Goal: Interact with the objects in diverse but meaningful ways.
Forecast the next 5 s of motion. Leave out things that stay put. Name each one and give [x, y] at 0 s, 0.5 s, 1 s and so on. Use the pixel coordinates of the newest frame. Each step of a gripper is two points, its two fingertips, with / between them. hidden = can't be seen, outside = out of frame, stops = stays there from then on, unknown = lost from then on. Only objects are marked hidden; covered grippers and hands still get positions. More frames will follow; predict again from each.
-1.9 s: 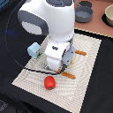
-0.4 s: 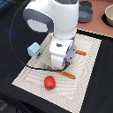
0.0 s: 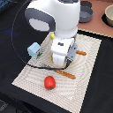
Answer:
toy bread loaf: [60, 60] [60, 60] [61, 54] [76, 39] [82, 31] [79, 32] [75, 36] [73, 38] [72, 40] stops
gripper: [64, 59]/[67, 51] [65, 59]/[68, 51] [66, 55]/[69, 46] [78, 41]/[80, 33] [85, 32]/[85, 25] [82, 34]/[82, 27] [77, 39]/[77, 32] [74, 40]/[75, 33] [78, 39]/[79, 28] [75, 34]/[77, 23] [68, 36]/[71, 25]

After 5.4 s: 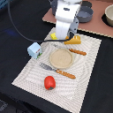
light blue milk carton: [35, 50] [35, 50] [35, 50] [35, 50] [35, 50] [35, 50] [35, 50] [35, 50] [35, 50] [35, 50] [33, 49]
gripper: [63, 38]/[66, 28] [56, 42]/[61, 31] [49, 46]/[55, 35] [42, 50]/[50, 39] [38, 50]/[46, 39] [35, 51]/[45, 41] [31, 52]/[43, 44] [28, 52]/[42, 46] [29, 52]/[42, 46] [32, 51]/[40, 47] [31, 50]/[40, 45]

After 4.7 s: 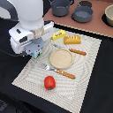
light blue milk carton: [35, 50] [32, 48] [24, 48] [16, 55] [9, 63] [6, 67] [6, 67] [6, 67] stops
gripper: [32, 51]/[40, 47] [29, 48]/[37, 43] [21, 47]/[29, 41] [11, 55]/[21, 48] [1, 66]/[11, 58] outside/[13, 59] [8, 65]/[23, 53] [22, 62]/[35, 50] [32, 68]/[45, 54] [37, 78]/[52, 65] [39, 81]/[56, 72]

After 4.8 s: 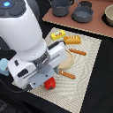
light blue milk carton: [5, 67] [5, 67] [6, 66] [8, 63] [8, 62] [8, 61] [11, 60] stops
red tomato: [50, 83] [50, 83] [50, 83] [50, 83] [47, 83] [48, 81] [60, 67] [72, 50] [75, 39] [79, 29] [82, 20]
gripper: [39, 81]/[55, 70] [40, 80]/[57, 73] [39, 81]/[56, 77] [39, 82]/[57, 82] [40, 83]/[51, 84] [41, 82]/[51, 84] [53, 68]/[65, 68] [65, 52]/[76, 50] [62, 48]/[71, 44] [68, 37]/[76, 32] [78, 22]/[84, 17]

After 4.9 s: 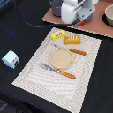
red tomato: [82, 21] [83, 15] [84, 9] [84, 4] [86, 3] [87, 4] [84, 13] stops
gripper: [77, 25]/[83, 19] [81, 17]/[86, 11] [83, 11]/[87, 6] [84, 5]/[87, 0] [86, 4]/outside [87, 5]/[89, 0] [86, 7]/outside [88, 4]/outside outside outside [83, 3]/outside

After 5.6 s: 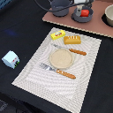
yellow butter box: [58, 35] [58, 35] [58, 35] [58, 35] [58, 35] [58, 35] [58, 35] [58, 35] [58, 35] [58, 33] [57, 30]
gripper: [80, 11]/[84, 3] [70, 21]/[75, 12] [61, 29]/[66, 21] [56, 32]/[61, 23] [58, 32]/[61, 23] [58, 35]/[59, 25] [59, 37]/[56, 27] [60, 38]/[55, 28] [60, 39]/[54, 30] [60, 38]/[54, 32] [59, 36]/[56, 33]

